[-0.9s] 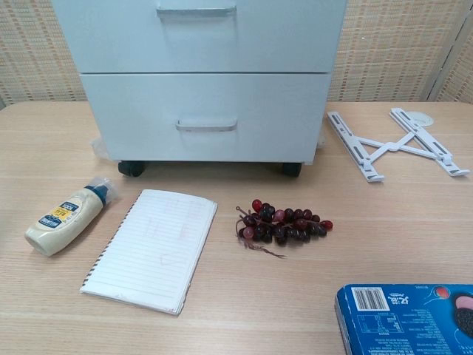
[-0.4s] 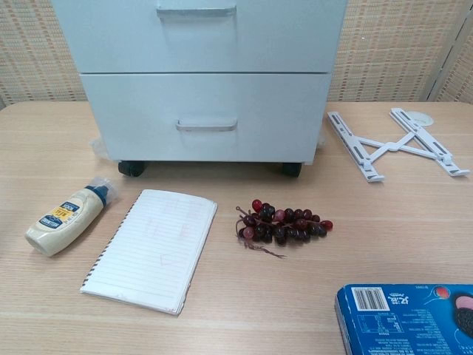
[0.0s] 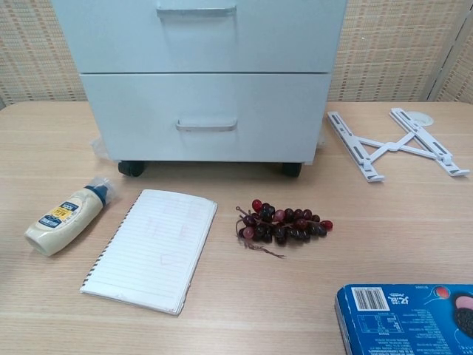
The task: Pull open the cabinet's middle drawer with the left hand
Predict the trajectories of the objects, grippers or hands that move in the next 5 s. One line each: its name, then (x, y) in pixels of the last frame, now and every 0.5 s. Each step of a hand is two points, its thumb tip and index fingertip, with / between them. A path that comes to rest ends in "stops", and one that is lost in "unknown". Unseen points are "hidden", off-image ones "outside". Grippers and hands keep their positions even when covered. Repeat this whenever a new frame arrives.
light gray middle drawer with handle: (201, 33) (201, 33) (201, 33) (201, 33) (201, 33) (201, 33) (199, 35) (197, 38) (194, 41) (192, 44) (191, 46)
black and gray left robot hand: outside (32, 88)/(80, 76) (88, 39)/(140, 30) (121, 13)/(169, 2) (148, 6)/(189, 0) (150, 11)/(188, 7) (142, 12)/(183, 10) (129, 12)/(177, 15) (123, 18)/(173, 19) (116, 23)/(170, 24) (102, 22)/(160, 26)

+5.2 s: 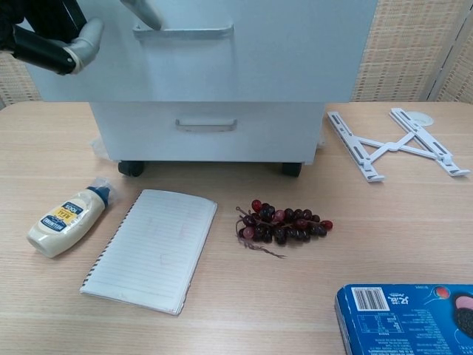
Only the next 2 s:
black and gray left robot hand: (97, 21)/(157, 27) (85, 2)/(149, 12) (3, 9)/(35, 50) outside outside

